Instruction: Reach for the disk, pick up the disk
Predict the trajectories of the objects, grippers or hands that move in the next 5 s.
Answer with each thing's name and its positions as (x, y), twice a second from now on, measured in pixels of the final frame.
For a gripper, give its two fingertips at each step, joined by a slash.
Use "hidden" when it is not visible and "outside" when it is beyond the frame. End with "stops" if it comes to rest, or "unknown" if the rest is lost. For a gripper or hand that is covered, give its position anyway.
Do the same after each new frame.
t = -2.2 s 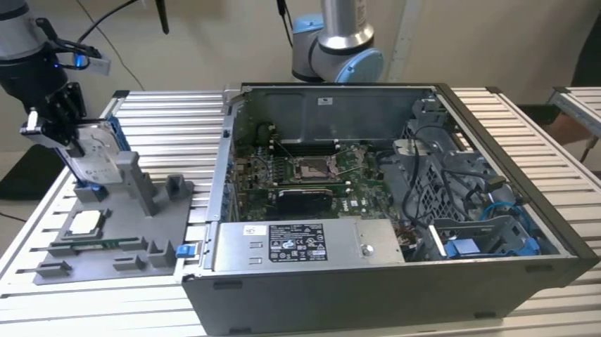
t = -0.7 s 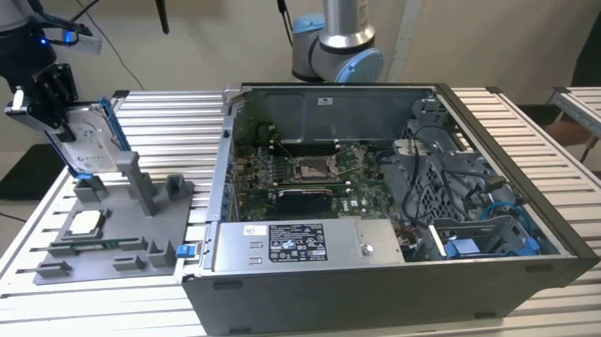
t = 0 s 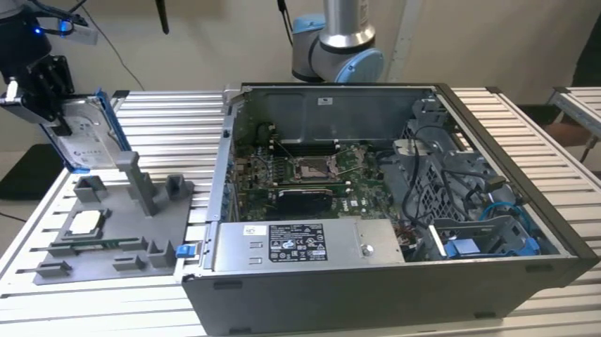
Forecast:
hard disk in blue caddy: (85, 135) (83, 130) (81, 125) (78, 120) (75, 115) (73, 110) (70, 104) (67, 98) (64, 92) (61, 86) (58, 81)
gripper: (71, 138)/(71, 138) (68, 133)/(68, 133) (66, 129)/(66, 129) (63, 124)/(63, 124) (60, 119)/(60, 119) (58, 115)/(58, 115) (55, 110)/(55, 110) (52, 105)/(52, 105) (50, 100)/(50, 100) (45, 92)/(45, 92) (42, 86)/(42, 86)

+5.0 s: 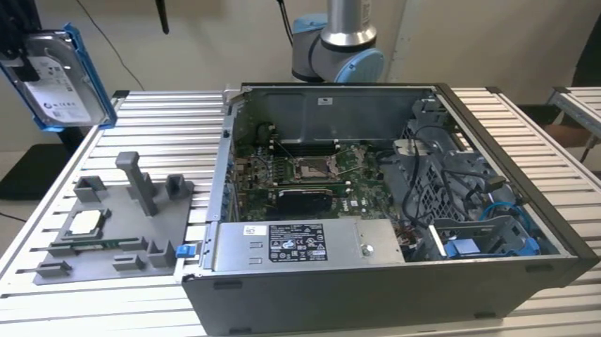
hard disk in blue caddy: (58, 81) (55, 75) (51, 66) (46, 56) (42, 46) (40, 42) (39, 39) (39, 39) (48, 39) (54, 39) (58, 39)
gripper: (42, 86)/(42, 86) (39, 80)/(39, 80) (34, 71)/(34, 71) (27, 60)/(27, 60) (22, 49)/(22, 49) (18, 44)/(18, 44) (18, 43)/(18, 43) (21, 43)/(21, 43) (31, 43)/(31, 43) (37, 43)/(37, 43) (39, 43)/(39, 43)

